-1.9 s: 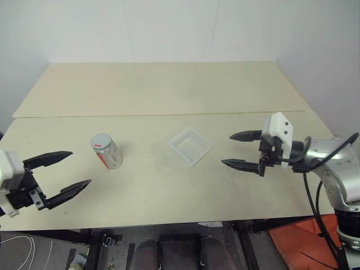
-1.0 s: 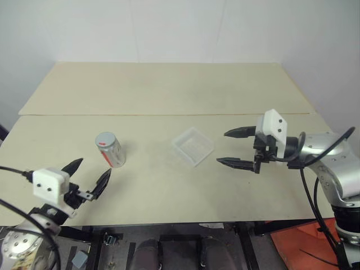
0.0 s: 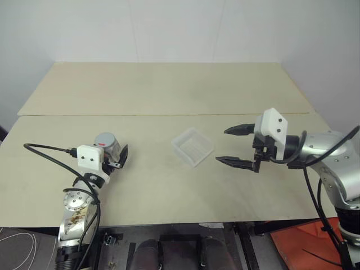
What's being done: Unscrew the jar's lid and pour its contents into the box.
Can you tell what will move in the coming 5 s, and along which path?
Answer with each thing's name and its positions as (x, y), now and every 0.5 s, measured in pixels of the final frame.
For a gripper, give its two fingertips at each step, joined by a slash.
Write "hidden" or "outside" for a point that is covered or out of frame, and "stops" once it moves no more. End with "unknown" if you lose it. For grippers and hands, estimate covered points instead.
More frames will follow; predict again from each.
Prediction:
silver metal jar with red stripe: (111, 152) (114, 155) (138, 138) (151, 135) (153, 138) (154, 153) (147, 147) (149, 143) (146, 142) (141, 143) (146, 138)
grey lid with red mark: (105, 141) (111, 143) (135, 121) (148, 117) (151, 120) (153, 137) (144, 131) (146, 126) (143, 125) (137, 126) (142, 120)
left gripper: (100, 141)/(127, 144) (103, 143)/(126, 146) (142, 124)/(150, 139) (158, 121)/(164, 138) (163, 124)/(168, 142) (167, 143)/(168, 162) (163, 136)/(162, 154) (165, 131)/(165, 149) (159, 130)/(161, 147) (156, 131)/(157, 148) (158, 125)/(162, 142)
right gripper: (223, 132)/(215, 158) (215, 125)/(206, 153) (160, 108)/(149, 137) (147, 104)/(135, 130) (142, 109)/(135, 130) (135, 128)/(145, 152) (157, 106)/(157, 135) (144, 104)/(134, 133) (141, 106)/(129, 134) (171, 95)/(157, 118) (164, 94)/(153, 123)

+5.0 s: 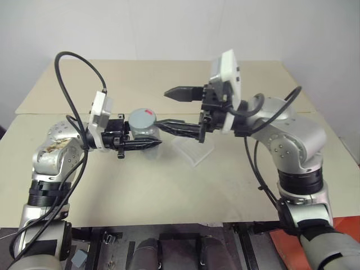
silver metal jar with red stripe: (146, 138) (147, 137) (144, 136) (142, 136) (146, 137) (148, 137) (146, 136) (144, 132) (153, 122) (175, 103) (201, 113)
grey lid with red mark: (142, 120) (144, 119) (141, 117) (138, 117) (142, 119) (144, 119) (162, 122) (209, 128) (233, 144) (236, 155) (238, 157)
left gripper: (158, 125)/(162, 142) (160, 125)/(163, 142) (157, 123)/(160, 140) (156, 124)/(158, 140) (159, 125)/(161, 141) (160, 125)/(163, 141) (158, 124)/(162, 139) (153, 121)/(159, 135) (161, 114)/(169, 122) (182, 107)/(188, 99) (210, 115)/(215, 115)
right gripper: (164, 94)/(153, 123) (145, 98)/(133, 125) (149, 99)/(137, 126) (170, 95)/(158, 119) (161, 97)/(149, 123) (145, 105)/(135, 129) (159, 113)/(152, 131) (205, 123)/(199, 133) (226, 134)/(219, 143) (221, 133)/(209, 146) (216, 135)/(204, 151)

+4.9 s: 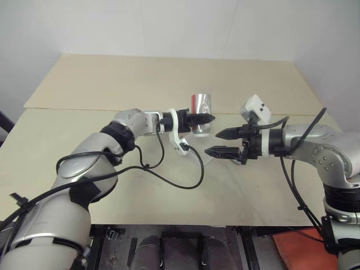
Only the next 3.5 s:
silver metal jar with red stripe: (201, 115) (198, 104) (157, 105) (151, 105) (194, 112) (195, 100) (171, 98) (147, 122)
left gripper: (210, 116)/(215, 118) (207, 108)/(212, 103) (153, 101)/(167, 103) (148, 105)/(154, 97) (200, 114)/(206, 112) (204, 103)/(209, 97) (173, 98)/(184, 92) (139, 114)/(157, 118)
right gripper: (215, 136)/(204, 151) (216, 134)/(205, 150) (221, 128)/(209, 145) (220, 127)/(209, 145) (228, 129)/(216, 147) (232, 128)/(220, 145) (233, 126)/(220, 143) (231, 125)/(218, 142)

